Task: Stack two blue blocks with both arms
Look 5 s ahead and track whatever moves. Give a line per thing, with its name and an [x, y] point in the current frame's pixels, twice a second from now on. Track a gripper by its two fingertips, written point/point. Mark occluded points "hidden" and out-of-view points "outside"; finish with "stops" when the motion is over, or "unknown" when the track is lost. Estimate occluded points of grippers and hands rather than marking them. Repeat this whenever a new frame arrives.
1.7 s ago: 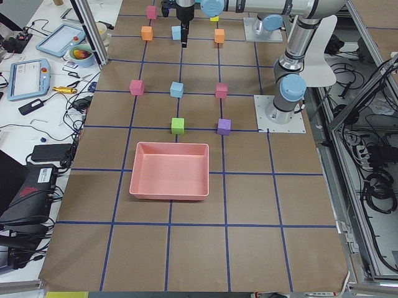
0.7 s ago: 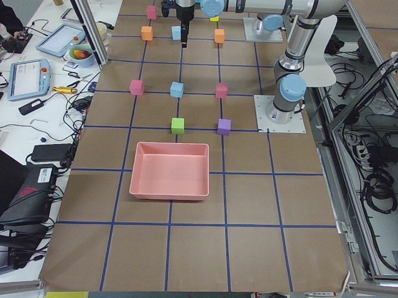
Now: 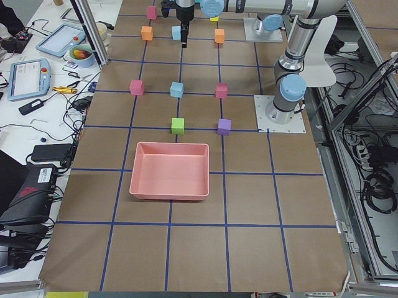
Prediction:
light blue block: [177, 89] [177, 89] [177, 89] [177, 89] [177, 89] [177, 89] [177, 89] [177, 90] [175, 90] [175, 86] [178, 79]
light blue block: [177, 33] [177, 33] [177, 33] [177, 33] hidden hidden hidden [190, 39] hidden hidden hidden
robot's left gripper: [184, 48]/[185, 36] [184, 48]/[185, 36] [184, 49]/[185, 36] [184, 49]/[185, 36] [184, 52]/[185, 40] [181, 65]/[184, 53] [174, 83]/[180, 72] [171, 94]/[177, 84] [174, 97]/[178, 89] [170, 92]/[173, 86] [174, 83]/[176, 77]
robot's right gripper: [182, 1]/outside [175, 11]/[173, 4] [175, 25]/[172, 17] [178, 31]/[177, 24] [179, 35]/[177, 28] [179, 35]/[177, 30] [178, 32]/[177, 28] [188, 41]/[188, 36] [206, 51]/[206, 46] [213, 58]/[213, 54] [214, 60]/[214, 55]

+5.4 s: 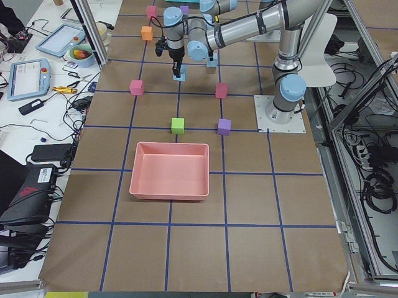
light blue block: [180, 73] [191, 57] [199, 50] [204, 50] [210, 50] stops
robot's left gripper: [180, 77]/[181, 71] [190, 63]/[190, 56] [202, 50]/[202, 43] [210, 48]/[210, 42] [210, 52]/[209, 46] [210, 55]/[210, 49] [211, 57]/[211, 52] [210, 55]/[210, 45] [206, 46]/[204, 35] [196, 42]/[193, 29] [189, 46]/[186, 33]
robot's right gripper: [212, 61]/[213, 53] [206, 56]/[207, 48] [192, 38]/[194, 31] [187, 14]/[189, 6] outside outside stops

